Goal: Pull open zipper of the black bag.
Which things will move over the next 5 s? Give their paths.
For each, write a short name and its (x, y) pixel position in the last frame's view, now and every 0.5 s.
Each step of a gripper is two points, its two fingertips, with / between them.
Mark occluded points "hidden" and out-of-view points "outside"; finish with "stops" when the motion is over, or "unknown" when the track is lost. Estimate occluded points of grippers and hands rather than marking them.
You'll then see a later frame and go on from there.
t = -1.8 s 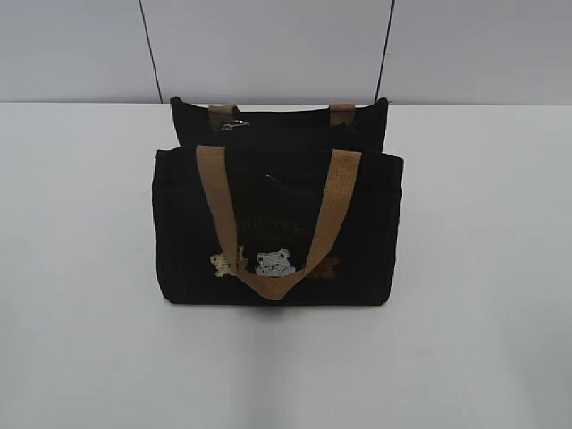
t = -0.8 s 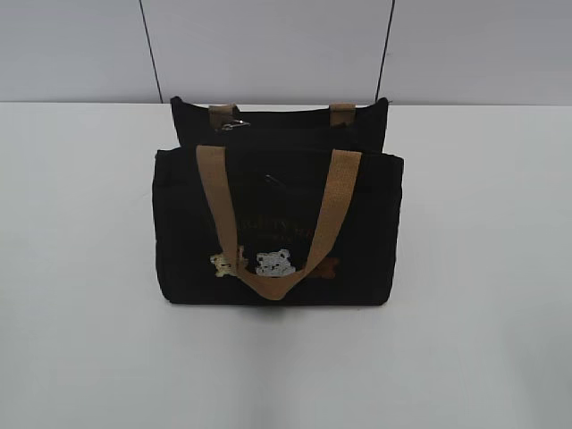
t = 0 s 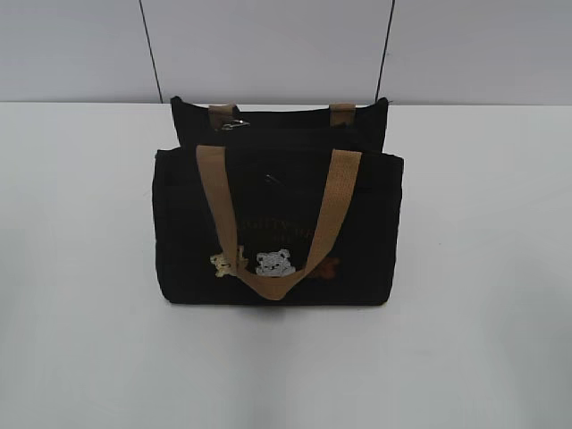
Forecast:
black tote bag with tan straps: (278, 206) (278, 206) (278, 206) (278, 206) (278, 206) (280, 205) (282, 204) (281, 204) (280, 205) (282, 204) (290, 204)
robot's left gripper: outside outside (74, 51)/(85, 73) (164, 77)/(166, 102) (183, 102)/(183, 125) (190, 107)/(190, 110) (190, 108)/(190, 112) (190, 109)/(190, 112) (190, 113)/(190, 116) stops
robot's right gripper: outside outside (561, 23)/outside outside (231, 10)/(281, 25) (213, 78)/(258, 90) (215, 111)/(257, 121) (222, 111)/(259, 119) (228, 119)/(249, 124) (235, 118)/(238, 119) (257, 111)/(261, 111)

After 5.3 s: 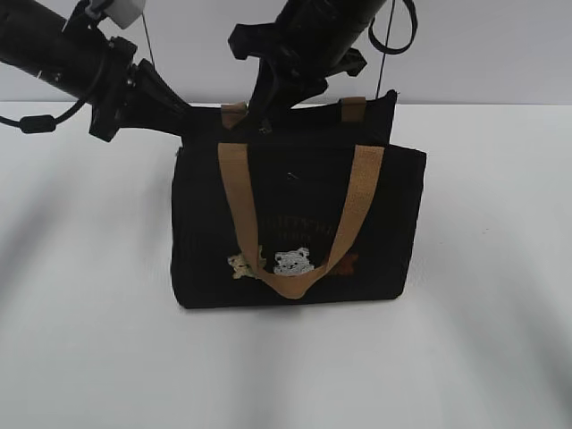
robot's left gripper: (192, 118)/(192, 121) (189, 123)/(188, 126) (188, 122)/(188, 125) (188, 122)/(188, 125) (142, 72)/(158, 91) outside outside outside stops
robot's right gripper: (264, 115)/(268, 115) (309, 104)/(313, 103) (347, 92)/(351, 90) (353, 89)/(356, 87) (339, 66)/(379, 50) outside outside outside outside stops

